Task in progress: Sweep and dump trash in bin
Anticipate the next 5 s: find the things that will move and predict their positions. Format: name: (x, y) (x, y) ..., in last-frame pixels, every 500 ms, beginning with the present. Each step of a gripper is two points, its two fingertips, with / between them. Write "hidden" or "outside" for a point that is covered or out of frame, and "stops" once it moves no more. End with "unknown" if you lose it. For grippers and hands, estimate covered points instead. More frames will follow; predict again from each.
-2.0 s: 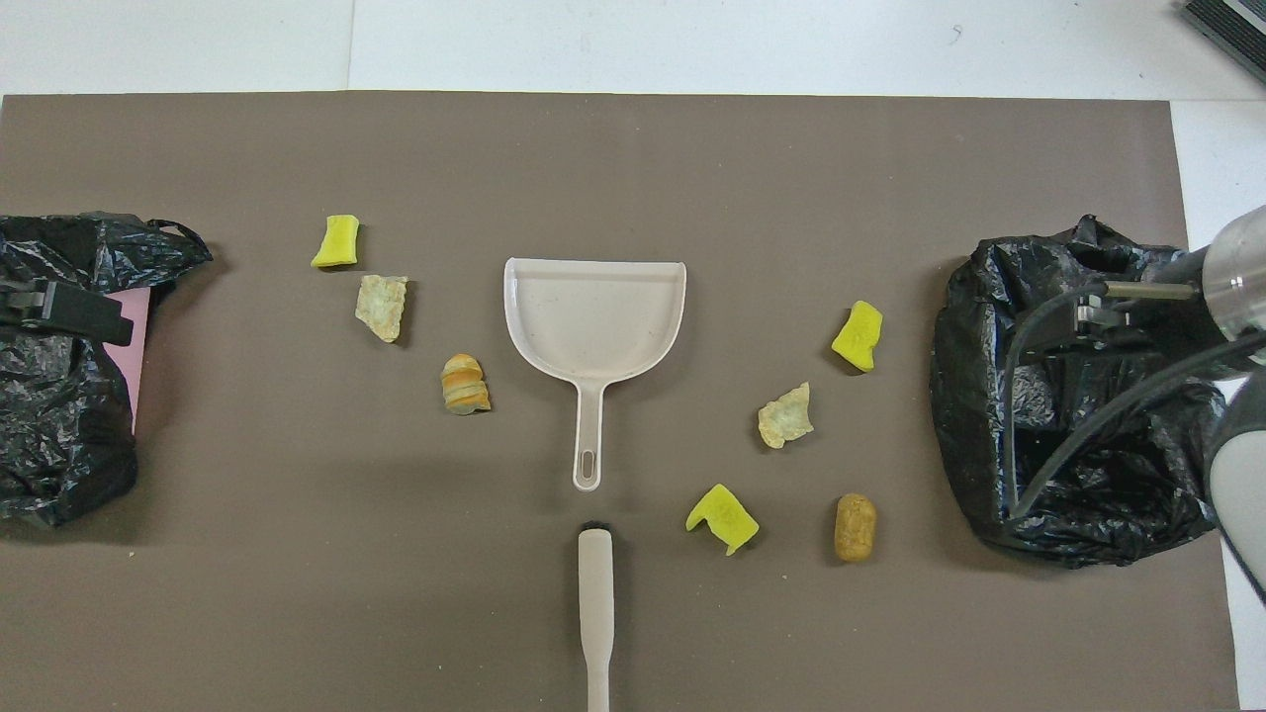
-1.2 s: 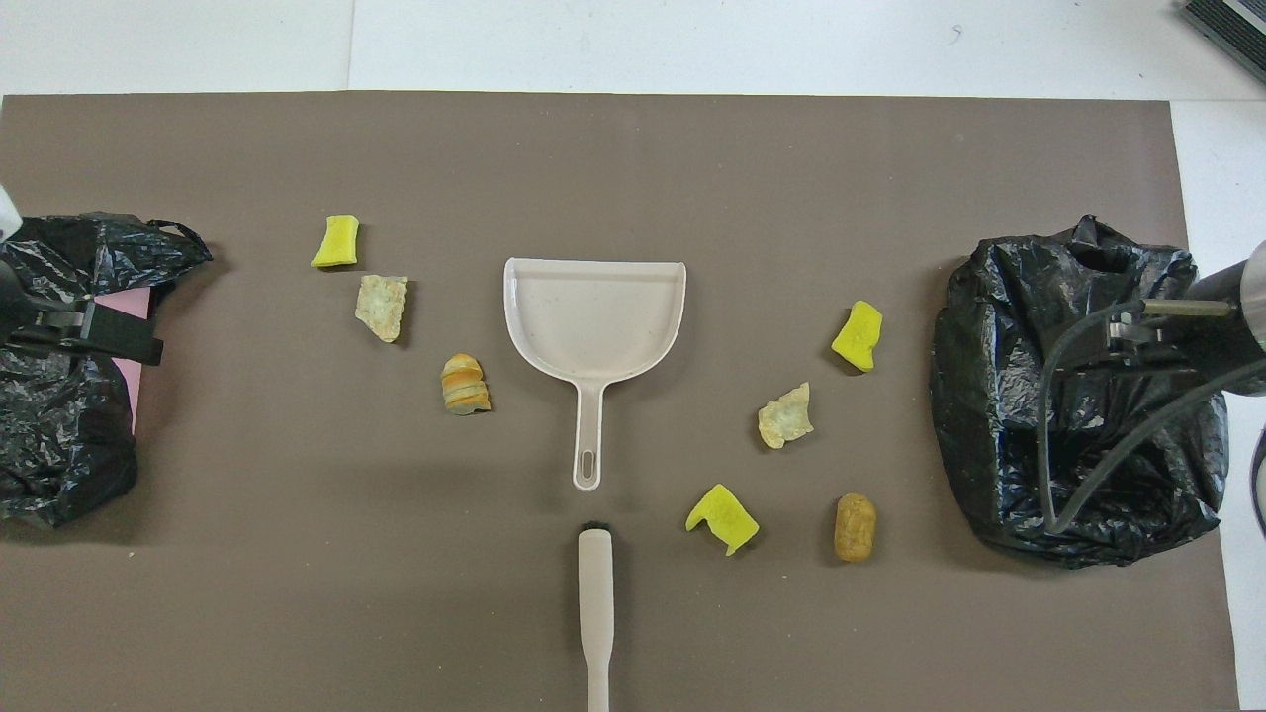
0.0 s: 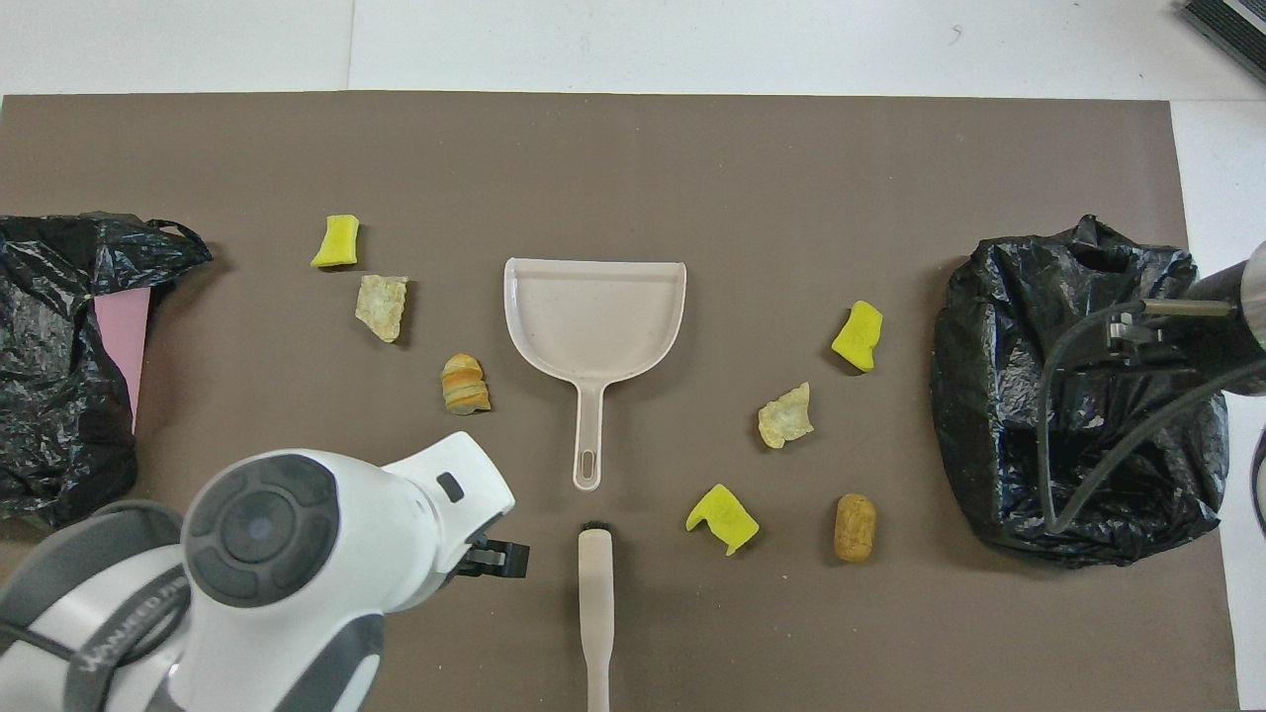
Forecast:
beige hand brush: (595, 637) (595, 637) (595, 637) (595, 637) (588, 626) (536, 576) (455, 509) (414, 464) (340, 386) (256, 321) (271, 314)
striped croissant piece: (465, 384) (465, 384) (465, 384) (465, 384) (465, 384) (465, 384) (459, 377) (447, 364) stops
robot's left gripper: (497, 552)/(408, 540) (608, 631)/(524, 622) (639, 674)/(561, 664) (638, 695)/(562, 685) (612, 694)/(590, 692) (550, 612)/(529, 614) (456, 534)/(435, 537) (406, 477)/(384, 481) (325, 398)/(303, 401) (253, 359)/(232, 360) (276, 360)/(256, 358)
robot's right gripper: (1172, 377)/(1054, 367) (1173, 377)/(1055, 367) (1187, 377)/(1069, 366) (1093, 350)/(981, 347) (879, 348)/(779, 347) (749, 365)/(660, 366) (668, 382)/(585, 385) (634, 407)/(557, 411) (636, 423)/(567, 427) (618, 428)/(579, 430) (610, 427)/(585, 428)

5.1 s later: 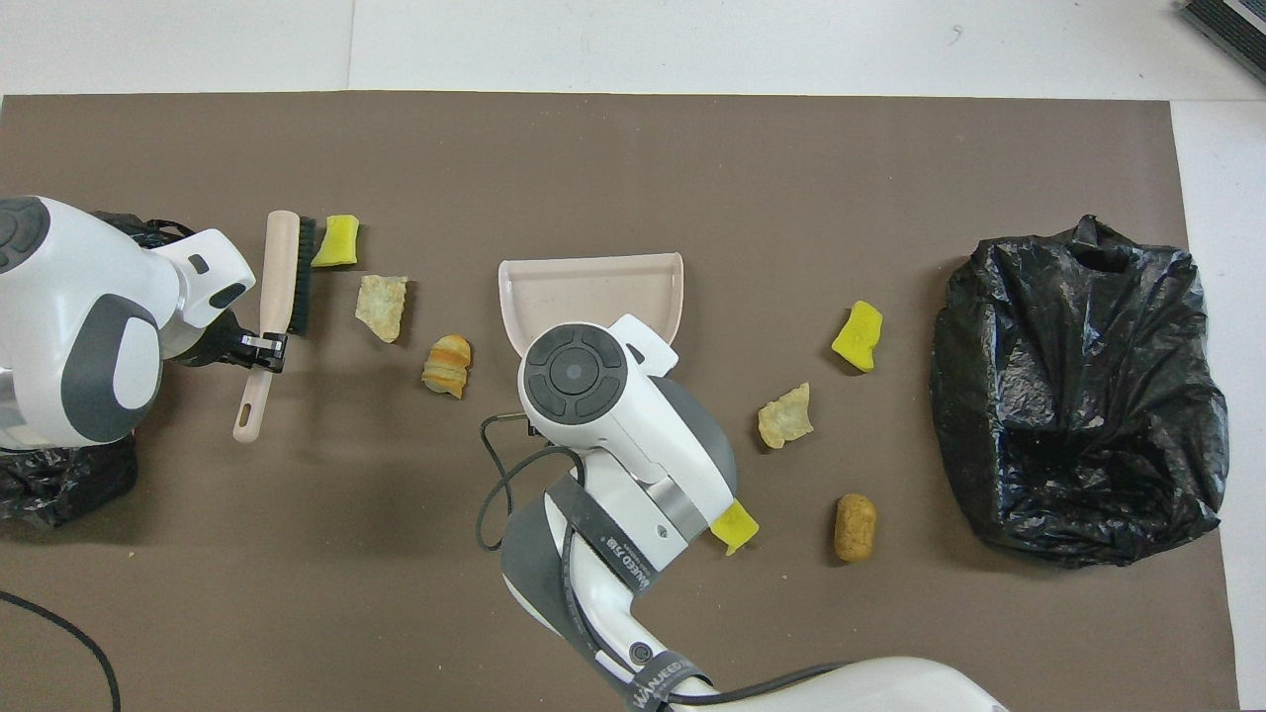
beige dustpan: (591, 336) (582, 313) (567, 343) (572, 376) (578, 393) (574, 397) (584, 396) (634, 370) (740, 360) (916, 377) (1031, 388)
beige hand brush: (275, 314) (345, 365) (352, 376) (345, 366) (366, 360) (425, 382) (500, 412) (460, 393) (440, 416) (481, 537) (499, 576)
small yellow sponge piece: (338, 241) (418, 276) (442, 301) (445, 303) (448, 303) (485, 320) (608, 369) (652, 340) (754, 322) (917, 332) (1025, 343)
pale bread chunk: (382, 307) (411, 336) (424, 360) (425, 360) (432, 361) (471, 372) (564, 394) (603, 371) (704, 362) (874, 381) (982, 392)
striped croissant piece: (447, 364) (447, 364) (463, 387) (464, 386) (469, 390) (500, 406) (583, 447) (631, 429) (741, 424) (919, 444) (1028, 452)
robot's left gripper: (282, 363)/(263, 361) (334, 408)/(317, 401) (335, 422)/(316, 415) (318, 394)/(299, 389) (356, 398)/(337, 394) (438, 431)/(419, 429) (515, 463)/(496, 461) (453, 425)/(433, 423) (454, 454)/(433, 454) (496, 589)/(474, 589) (540, 630)/(518, 632)
robot's right gripper: (609, 424)/(585, 425) (644, 403)/(620, 415) (661, 410)/(644, 430) (696, 416)/(686, 439) (692, 415)/(684, 439) (692, 415)/(685, 439) (698, 409)/(693, 434) (741, 368)/(737, 394) (870, 354)/(869, 382) (1079, 337)/(1085, 367) outside

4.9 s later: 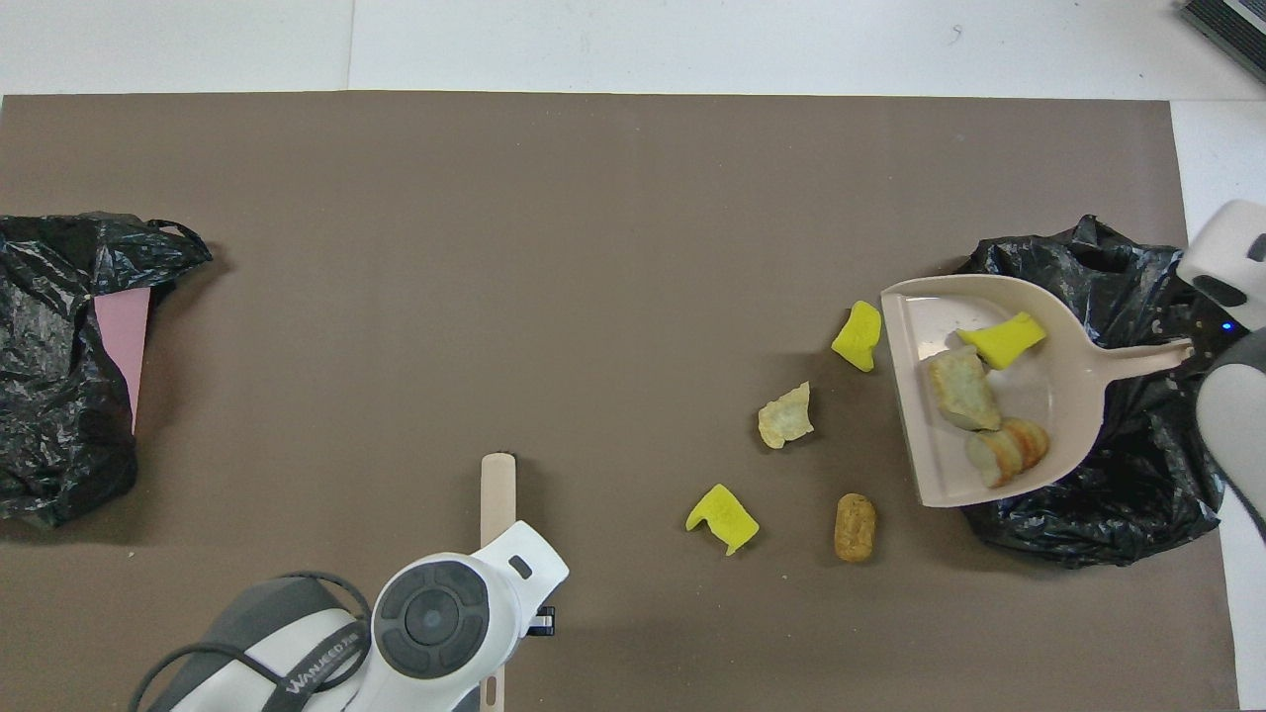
beige dustpan: (1009, 386) (1153, 403) (1156, 407) (1163, 405) (1176, 392) (1139, 360) (1008, 316) (814, 270) (631, 250) (533, 277) (528, 298)
beige hand brush: (494, 574) (526, 589) stops
small yellow sponge piece: (1003, 340) (1145, 356) (1126, 368) (1083, 389) (1068, 417) (1070, 440) (1070, 441) hidden (1072, 441) stops
pale bread chunk: (961, 390) (1096, 405) (1072, 424) (1033, 447) (1025, 459) (1025, 459) (1025, 459) hidden (1025, 459) stops
striped croissant piece: (1007, 451) (1147, 459) (1133, 466) (1090, 476) (1073, 485) (1074, 487) (1074, 487) hidden (1074, 487) stops
robot's left gripper: (539, 632)/(518, 634) (544, 554)/(475, 563) (482, 425)/(406, 438) (402, 336)/(323, 351) (259, 295)/(169, 308) (180, 294)/(81, 297) (176, 304)/(74, 305) (171, 341)/(67, 341) (162, 345)/(58, 346) (149, 345)/(45, 347) (148, 345)/(44, 347)
robot's right gripper: (1258, 349)/(1264, 379) outside outside outside outside outside (1087, 334)/(1070, 365) (817, 338)/(790, 354) (625, 349)/(599, 353) (544, 370)/(520, 371) (533, 388)/(509, 388)

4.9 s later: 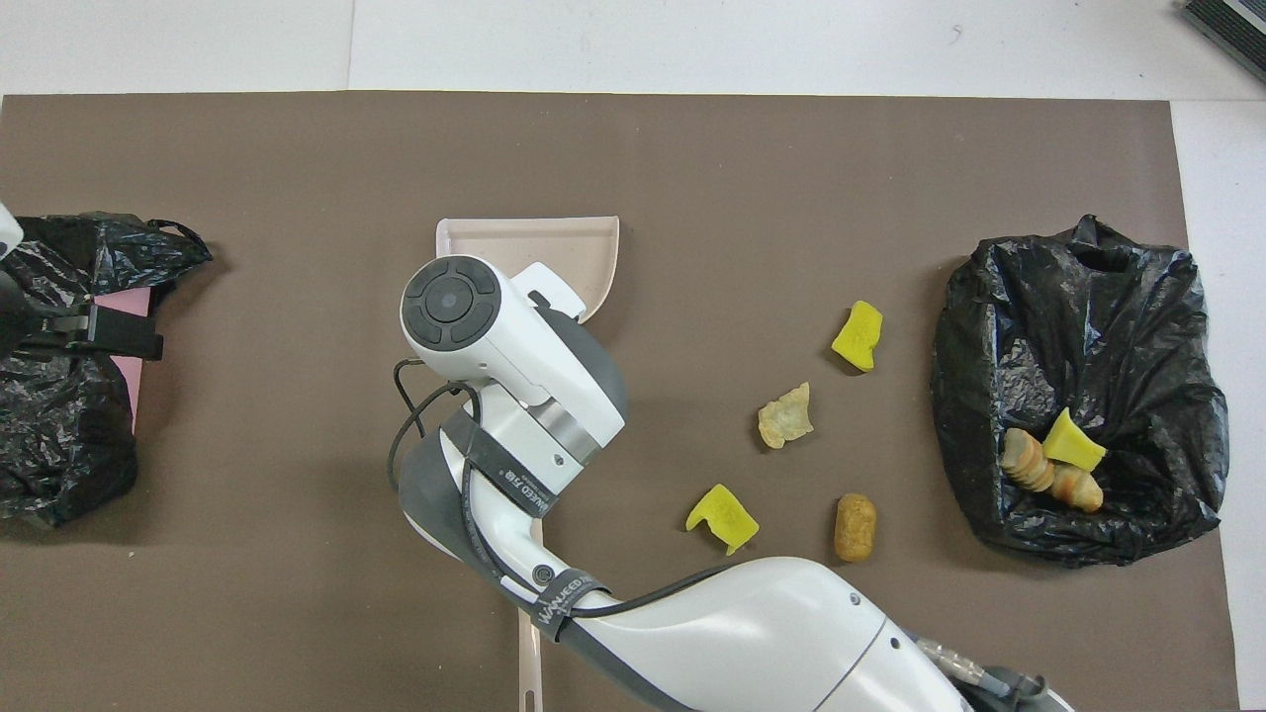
beige hand brush: (526, 589) (526, 589) (526, 589) (526, 589) (526, 589) (526, 589) (526, 589) (553, 581) (606, 582) (755, 584) (805, 595)
robot's left gripper: (148, 345)/(44, 347) (148, 345)/(44, 347) (148, 345)/(44, 347) (148, 345)/(44, 347) (149, 344)/(45, 347) (228, 339)/(128, 334) (393, 321)/(304, 318) (517, 346)/(440, 340) (552, 382)/(480, 373) (532, 391)/(497, 387) (487, 358)/(462, 355)
robot's right gripper: (534, 387)/(510, 387) (534, 385)/(484, 382) (539, 460)/(456, 455) (553, 569)/(474, 568) (567, 671)/(489, 673) (564, 680)/(492, 683) (547, 671)/(520, 673) (549, 668)/(527, 668) (625, 677)/(603, 672) (737, 680)/(716, 669) (808, 681)/(787, 668)

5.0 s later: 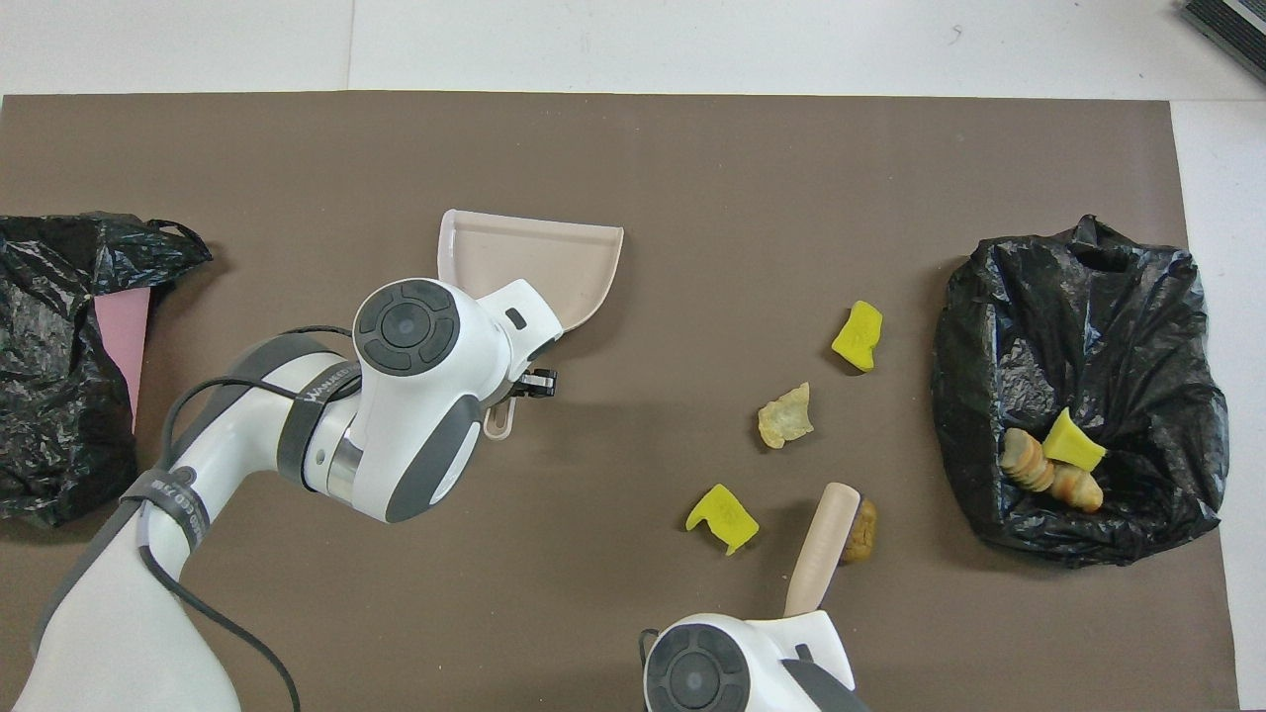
beige dustpan: (522, 297) (420, 245) (390, 255) (425, 337) (471, 392) (523, 419) (534, 423) (534, 423) (532, 423) (532, 423) (522, 414)
beige hand brush: (805, 595) (846, 607) (830, 586) (752, 502) (714, 475) (719, 565) (709, 578) (699, 489) (679, 467) (649, 470) (609, 459)
brown oval nugget: (855, 526) (855, 526) (843, 513) (763, 431) (725, 397) (720, 395) (720, 395) (715, 392) (675, 374) (627, 372) (566, 355)
notched yellow sponge piece: (724, 518) (724, 518) (724, 518) hidden hidden (724, 518) (718, 507) (691, 452) (658, 433) (617, 436) (541, 437)
pale bread chunk: (785, 415) (785, 415) (785, 415) (758, 373) (747, 356) (747, 356) (748, 356) (748, 356) (737, 358) (720, 353) (721, 354)
robot's left gripper: (488, 359)/(463, 355) (342, 334)/(319, 320) (274, 347)/(264, 323) (317, 393)/(315, 367) (385, 437)/(382, 411) (422, 460)/(418, 435) (422, 460)/(417, 435) (422, 460)/(417, 435) (421, 460)/(416, 435) stops
robot's right gripper: (807, 681)/(787, 668) (828, 693)/(808, 680) (781, 638)/(762, 625) (700, 551)/(681, 540) (696, 577)/(676, 564) (684, 670)/(667, 653) (664, 655)/(648, 639) (659, 559)/(643, 546) (662, 542)/(643, 534) (626, 560)/(605, 560) (609, 549)/(586, 552)

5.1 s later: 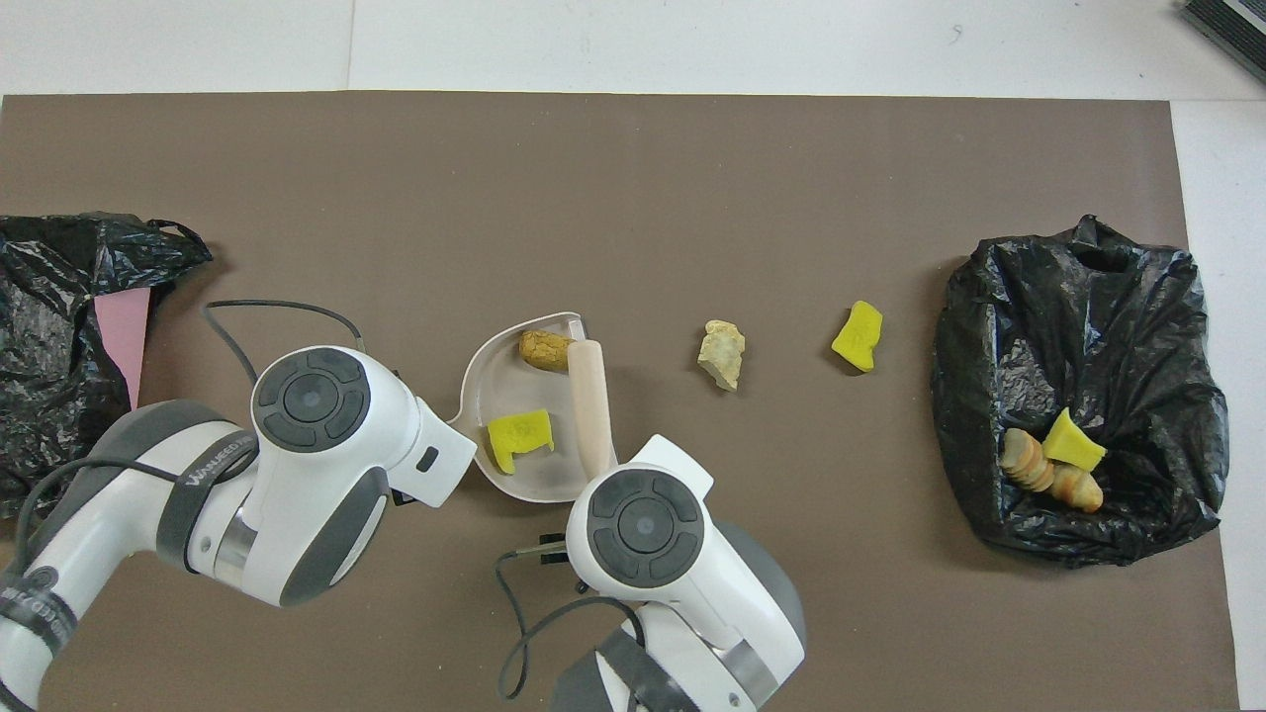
beige dustpan: (518, 411) (526, 398) (535, 390) (536, 390) (545, 390) (546, 390) (550, 393) (527, 369) (500, 348) (438, 311) (351, 276)
beige hand brush: (597, 455) (737, 391) (854, 358) (906, 352) (840, 389) (697, 417) (637, 447) (644, 487) (648, 512) (631, 563) (609, 600)
brown oval nugget: (548, 350) (548, 339) (554, 328) (556, 328) (563, 330) (562, 330) (527, 358) (503, 347) (472, 330) (408, 288) (323, 252)
notched yellow sponge piece: (518, 437) (520, 425) (529, 415) (530, 415) (540, 415) (540, 415) (536, 428) (520, 402) (490, 382) (424, 343) (338, 313)
pale bread chunk: (722, 354) (722, 354) (722, 354) (722, 354) (722, 354) (630, 347) (570, 350) (551, 352) (520, 334) (459, 296) (378, 260)
yellow sponge piece: (857, 334) (857, 334) (857, 334) (857, 334) (798, 353) (648, 372) (581, 392) (574, 413) (545, 398) (483, 363) (401, 332)
robot's left gripper: (414, 451)/(408, 426) (417, 435)/(410, 411) (429, 434)/(422, 411) (437, 438)/(430, 414) (441, 439)/(433, 415) (442, 442)/(434, 418) (454, 446)/(446, 422) (432, 426)/(423, 404) (374, 390)/(367, 367) (276, 345)/(269, 320) (117, 327)/(112, 299)
robot's right gripper: (645, 522)/(623, 524) (799, 450)/(777, 452) (902, 423)/(879, 424) (936, 443)/(913, 446) (818, 461)/(797, 464) (706, 491)/(686, 494) (654, 533)/(633, 538) (676, 577)/(653, 582) (669, 620)/(645, 622) (634, 690)/(610, 690) outside

